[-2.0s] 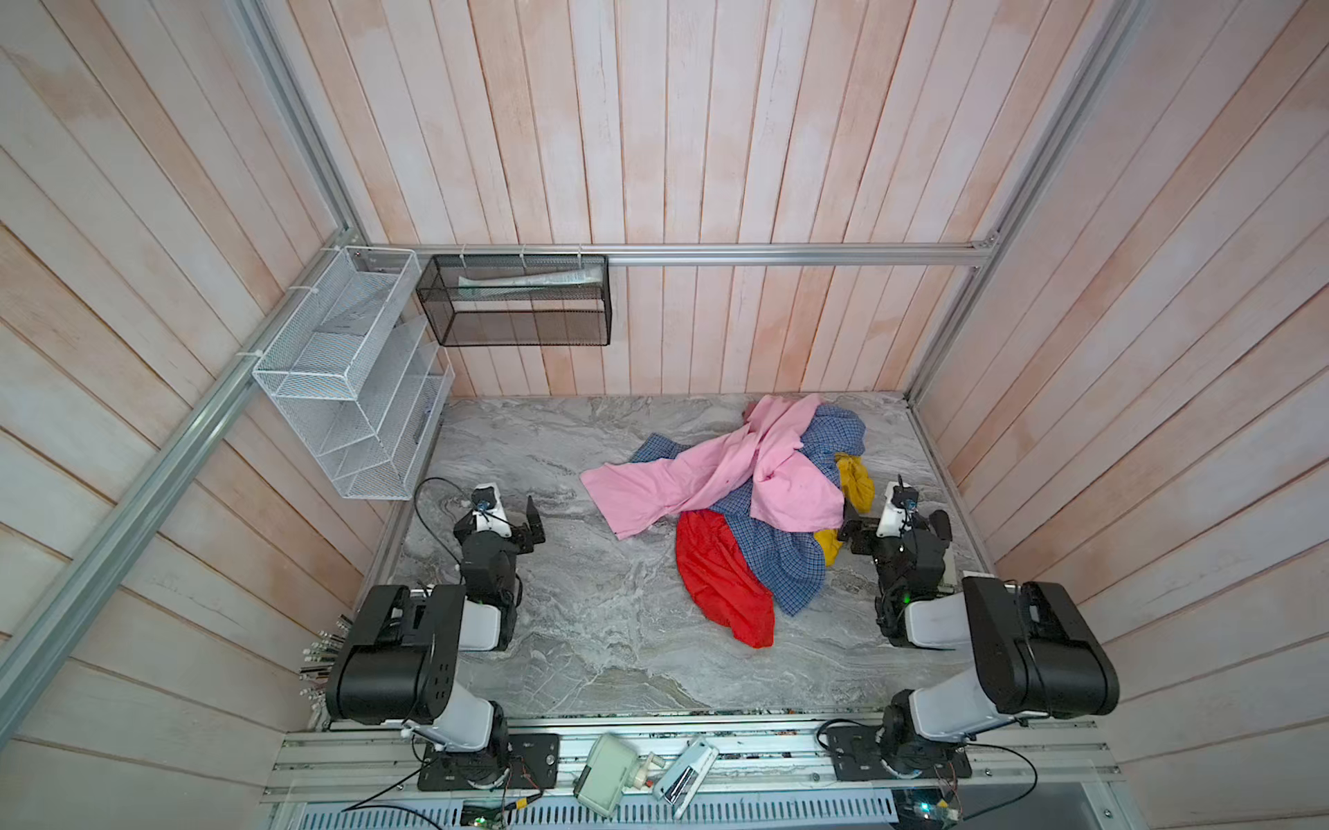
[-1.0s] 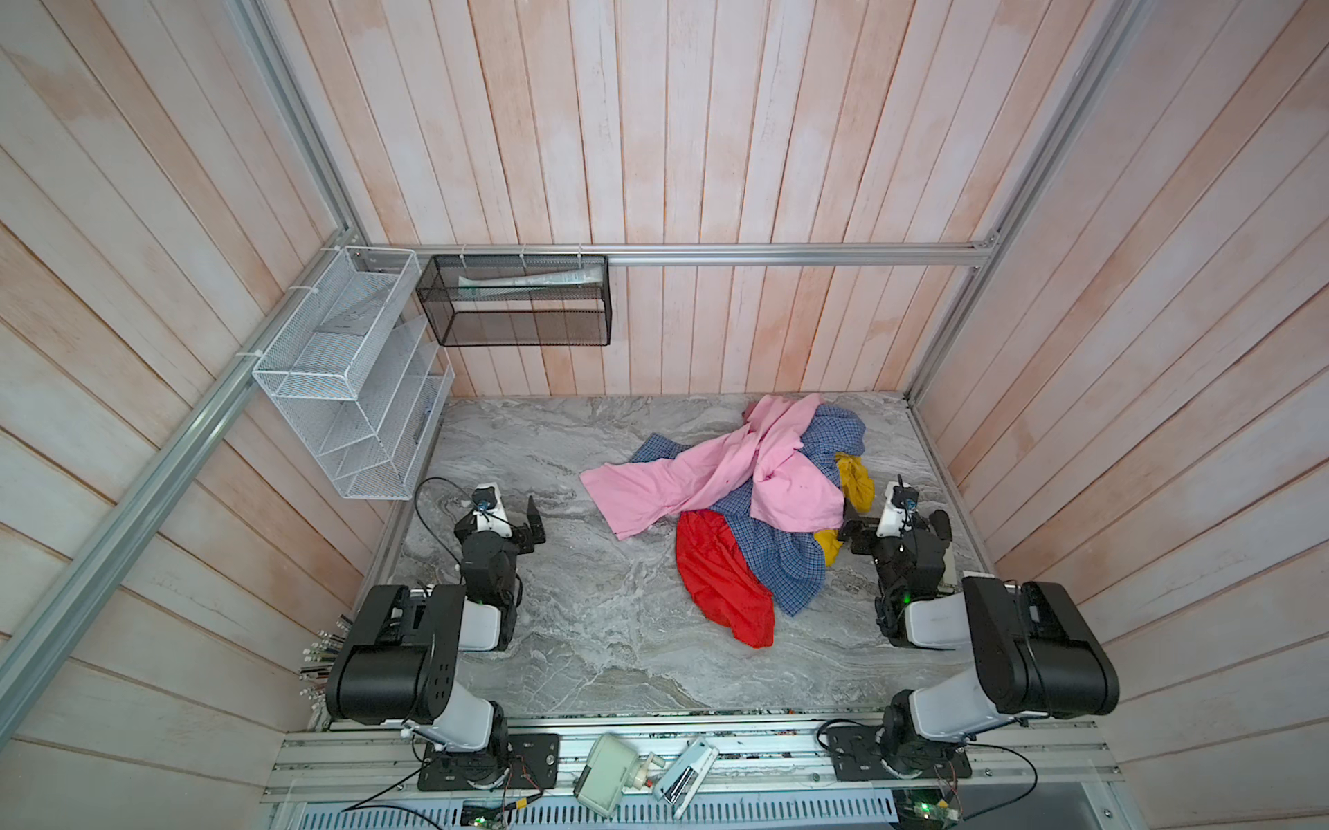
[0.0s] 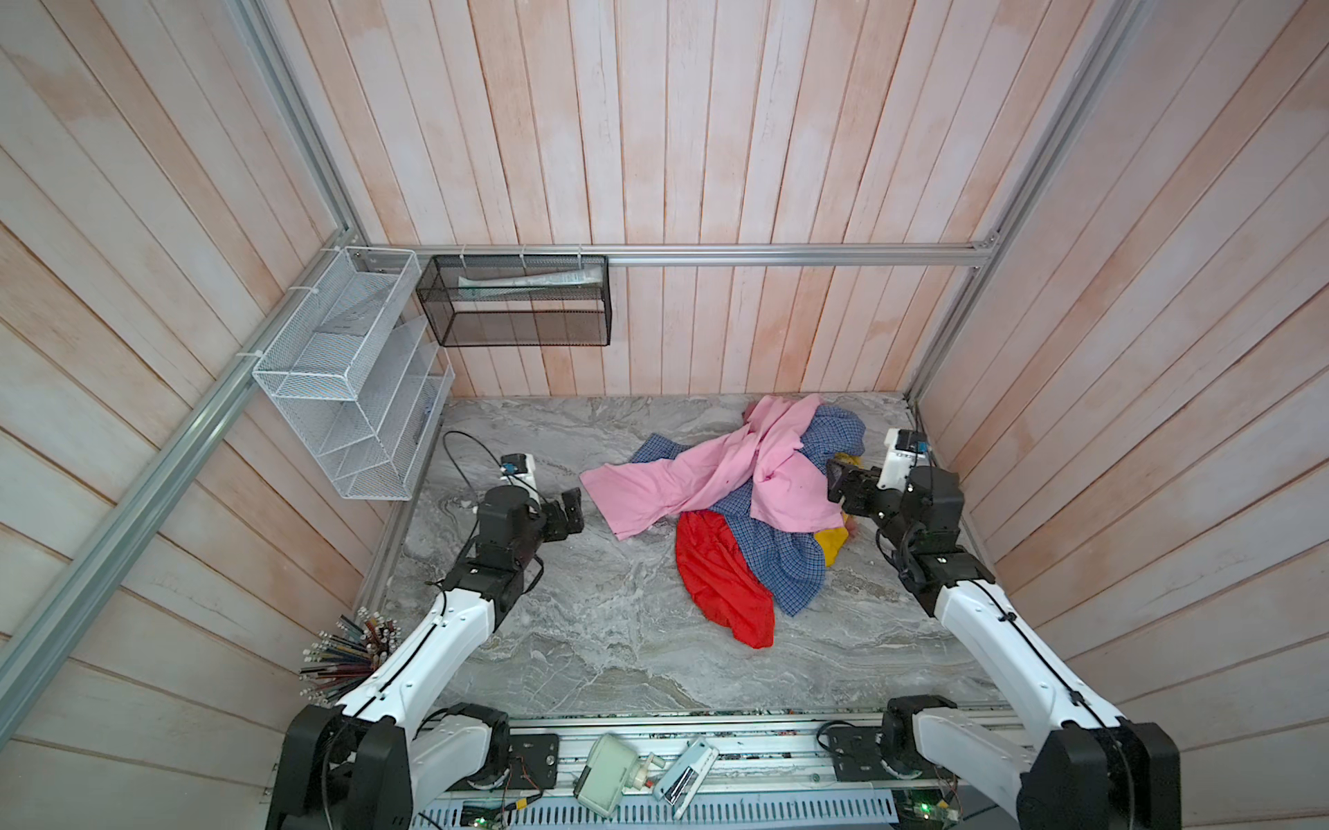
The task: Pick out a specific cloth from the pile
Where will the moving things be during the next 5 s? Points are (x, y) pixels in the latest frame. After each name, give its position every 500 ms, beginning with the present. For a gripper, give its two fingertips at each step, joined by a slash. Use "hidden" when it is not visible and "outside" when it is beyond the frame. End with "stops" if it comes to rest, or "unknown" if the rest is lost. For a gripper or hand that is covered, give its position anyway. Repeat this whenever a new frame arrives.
red cloth: (723, 573) (723, 573) (723, 573) (723, 573) (713, 535) (703, 502) (679, 468) (655, 434) (620, 451) (617, 483) (612, 518)
left gripper: (534, 490)/(579, 488) (677, 529)/(700, 560) (712, 546)/(729, 575) (718, 560)/(723, 566) (704, 490)/(709, 496) (689, 438)/(694, 444) (648, 381)/(654, 385) (604, 345)/(610, 349) (587, 350)/(593, 354) (589, 389)/(595, 393) (554, 443)/(561, 447)
right gripper: (831, 465)/(872, 461) (781, 486)/(808, 475) (758, 479)/(781, 463) (752, 494)/(766, 477) (758, 490)/(767, 479) (762, 489)/(770, 478) (769, 486)/(777, 475) (770, 486)/(778, 475) (775, 483)/(783, 473) stops

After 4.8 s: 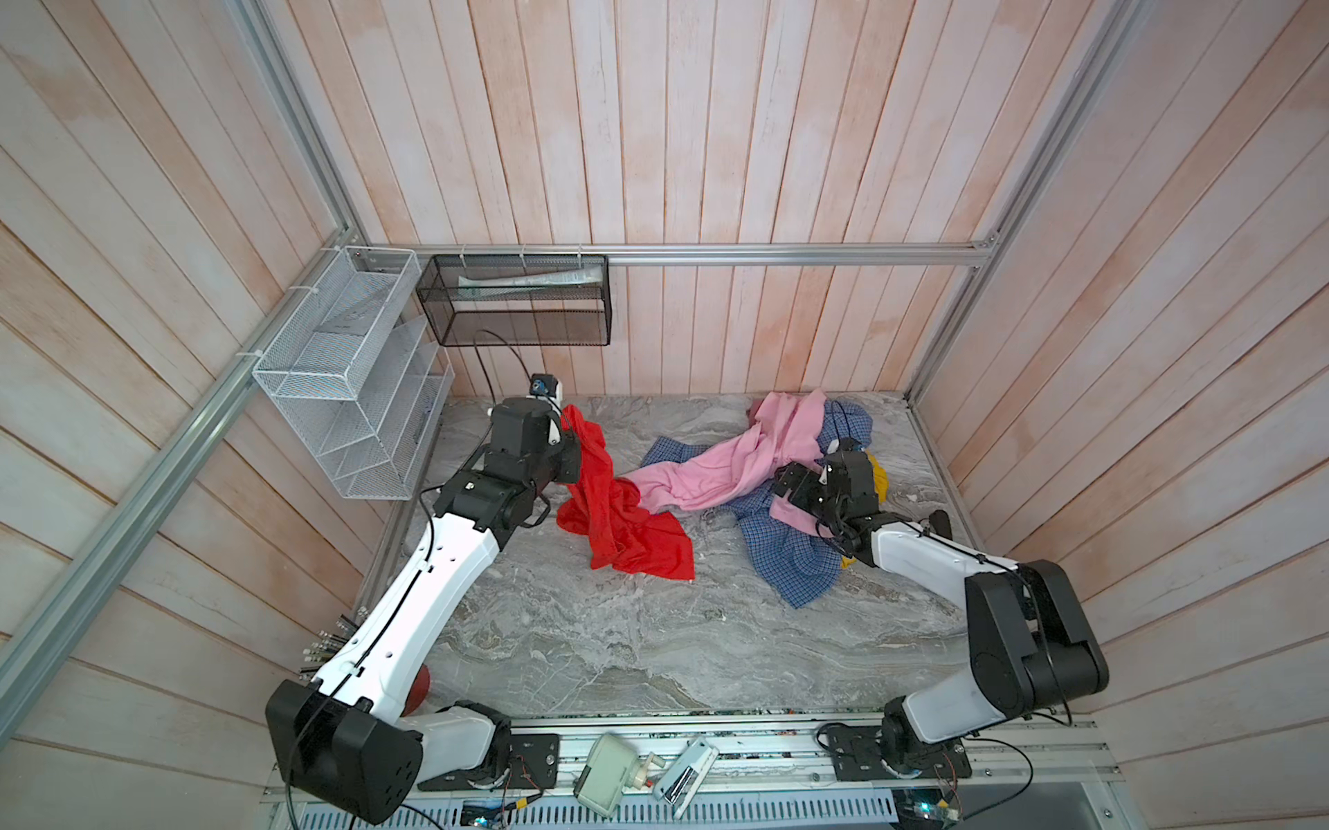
left gripper: (569, 430)/(575, 434) (538, 459)/(544, 462) (549, 450)/(555, 454) (564, 429)/(586, 435) (627, 504)/(646, 529) (644, 529)/(655, 560) (669, 546)/(674, 575) (679, 547)/(681, 574) (678, 547)/(678, 570) (675, 551)/(676, 563) (651, 535)/(654, 542)
right gripper: (777, 483)/(785, 473) (772, 470)/(783, 452) (688, 474)/(707, 452) (679, 512)/(694, 489) (708, 513)/(714, 490) (711, 515)/(716, 491) (713, 518)/(718, 493) (721, 520)/(725, 495) (730, 521)/(734, 496) stops

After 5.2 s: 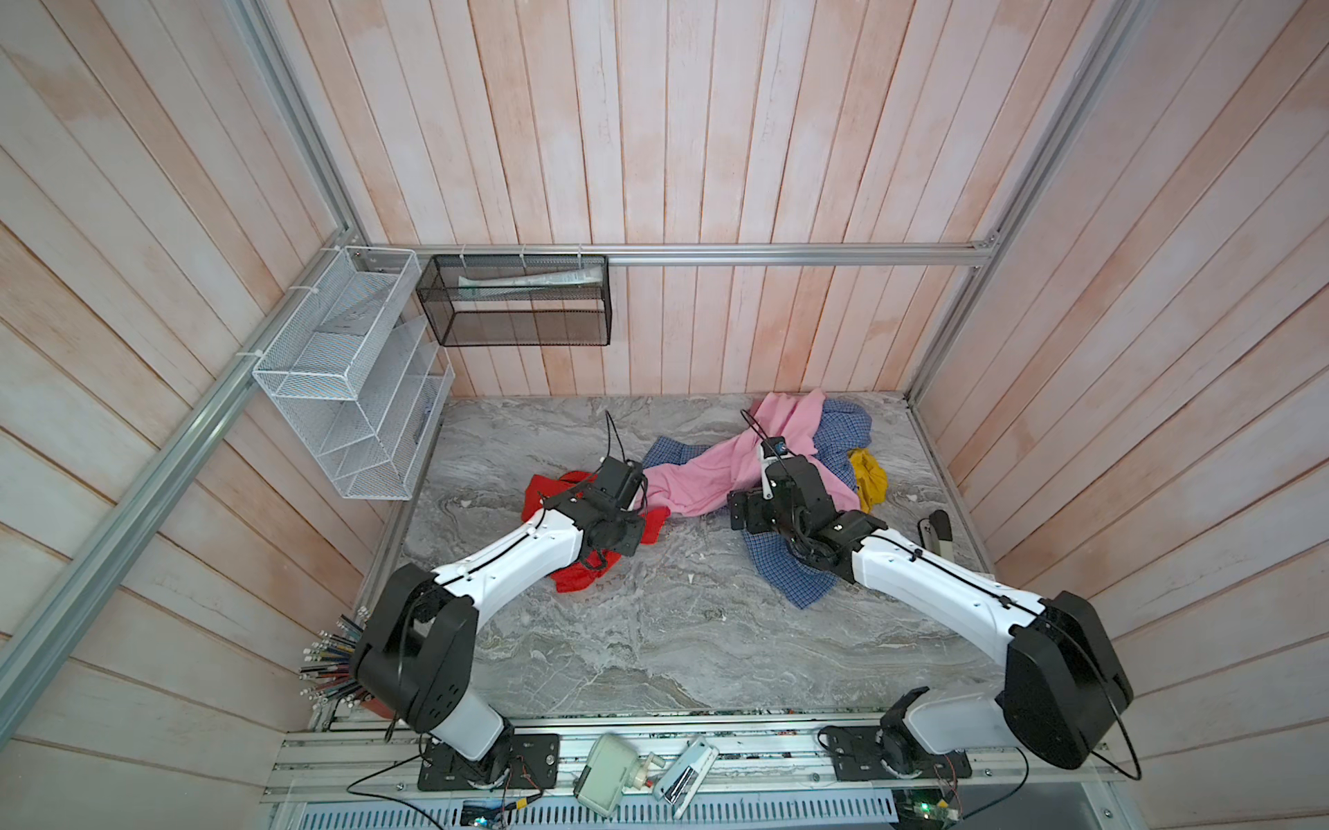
red cloth: (590, 525) (571, 483) (553, 464) (554, 490) (554, 501) (554, 506) (553, 505) (544, 503) (530, 482) (531, 458) (527, 449)
left gripper: (638, 523)/(642, 529) (567, 430)/(573, 434) (537, 391)/(551, 394) (547, 429)/(572, 434) (580, 469)/(596, 488) (604, 494)/(615, 521) (610, 511)/(615, 527) (597, 507)/(599, 518) (573, 472)/(576, 482) (563, 449)/(566, 458) (558, 448)/(562, 457)

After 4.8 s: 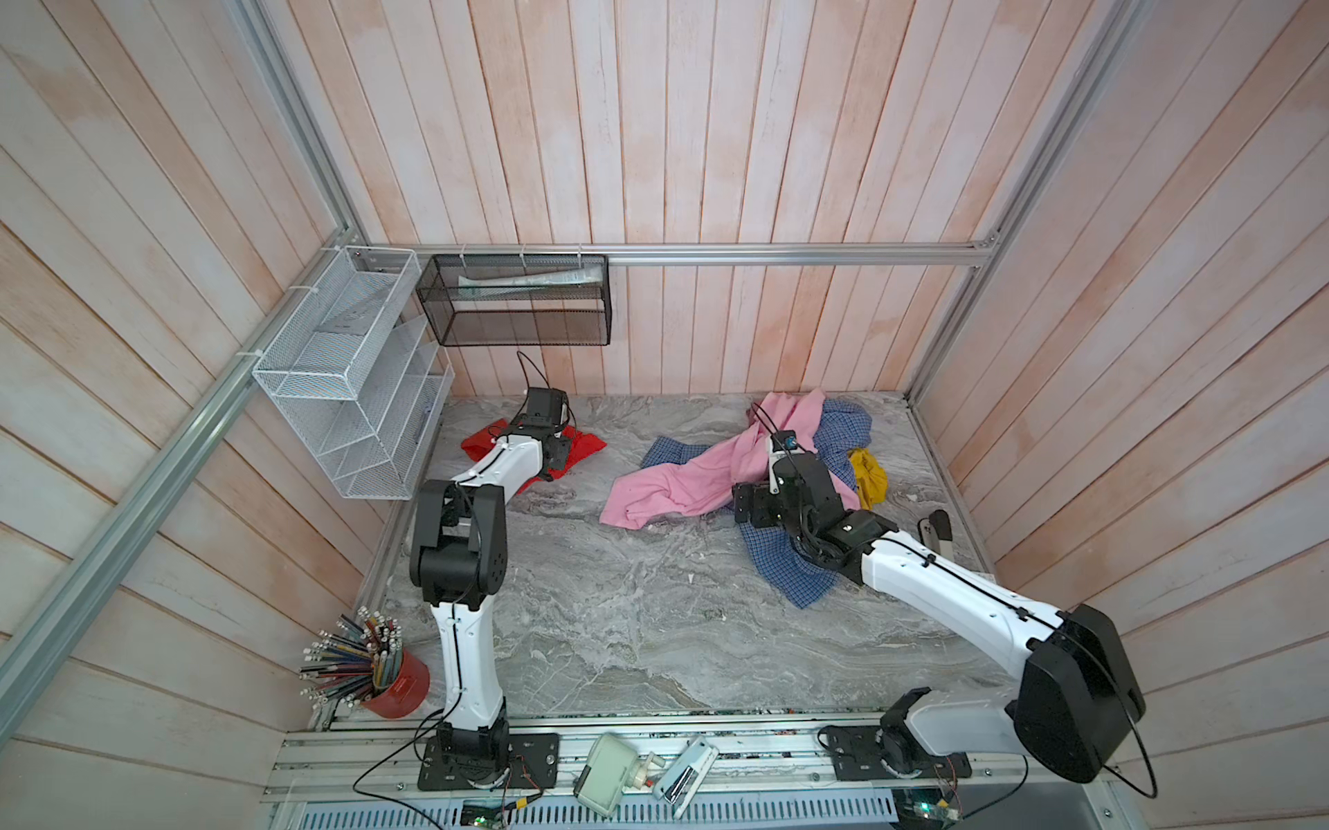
left gripper: (561, 446)/(565, 454) (553, 453)/(557, 461) (547, 455)/(561, 462) (537, 451)/(565, 453) (514, 467)/(557, 467) (496, 486)/(542, 483) (469, 507)/(524, 501) (456, 516)/(517, 506) (466, 506)/(524, 498) stops
right gripper: (735, 517)/(739, 488) (738, 518)/(743, 489) (748, 520)/(755, 492) (764, 522)/(777, 495) (828, 521)/(867, 511) (849, 518)/(894, 513) (853, 511)/(902, 507) stops

